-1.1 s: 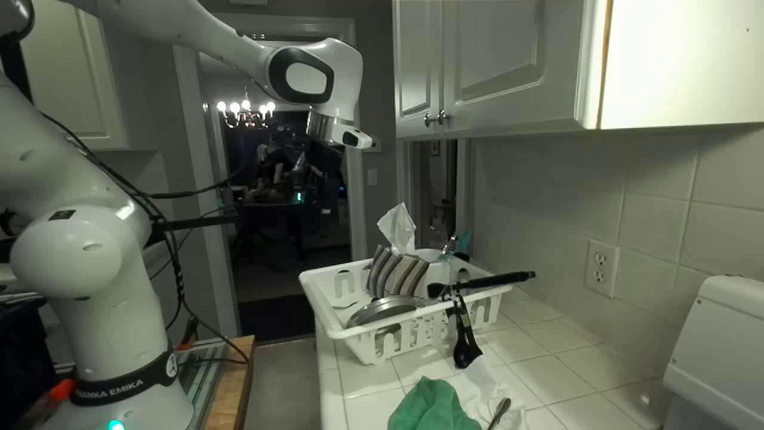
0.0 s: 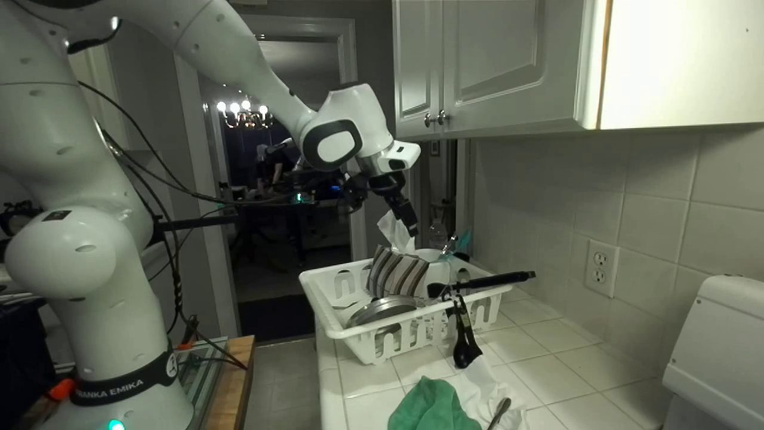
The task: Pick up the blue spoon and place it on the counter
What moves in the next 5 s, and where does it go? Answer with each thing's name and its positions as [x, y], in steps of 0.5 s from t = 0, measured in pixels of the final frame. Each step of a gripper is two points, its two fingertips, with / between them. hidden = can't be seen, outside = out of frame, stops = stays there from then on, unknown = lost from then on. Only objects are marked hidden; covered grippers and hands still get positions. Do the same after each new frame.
blue spoon: [456, 254] [456, 254] [456, 254] [456, 254] [456, 254] [456, 254] [456, 254] [455, 254] [455, 249] [461, 248] [488, 277]
gripper: [415, 233]/[402, 217] [426, 262]/[418, 241] [425, 256]/[423, 233] [435, 255]/[429, 233] [451, 259]/[440, 238] [456, 262]/[445, 244] [452, 259]/[446, 250] [450, 253]/[448, 250] [456, 250]/[454, 247] [465, 234]/[465, 230] [479, 238]/[480, 234]

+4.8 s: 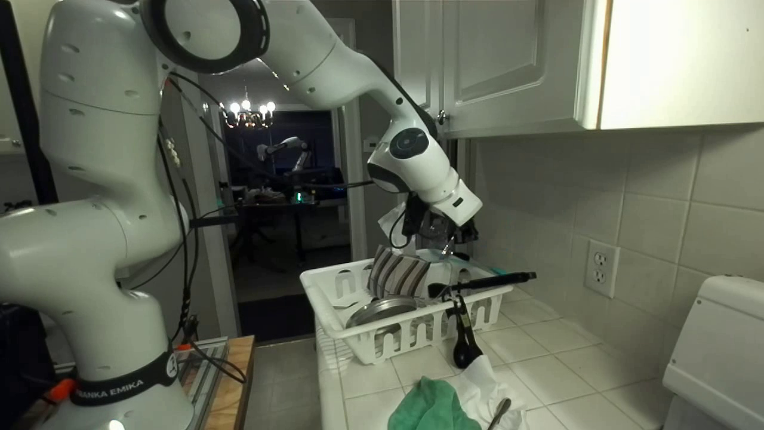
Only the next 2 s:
blue spoon: [468, 262] [517, 300] [523, 302] stops
gripper: [474, 237]/[474, 233] [478, 240]/[479, 236] [437, 261]/[438, 244] [441, 270]/[433, 243] [436, 271]/[425, 248]

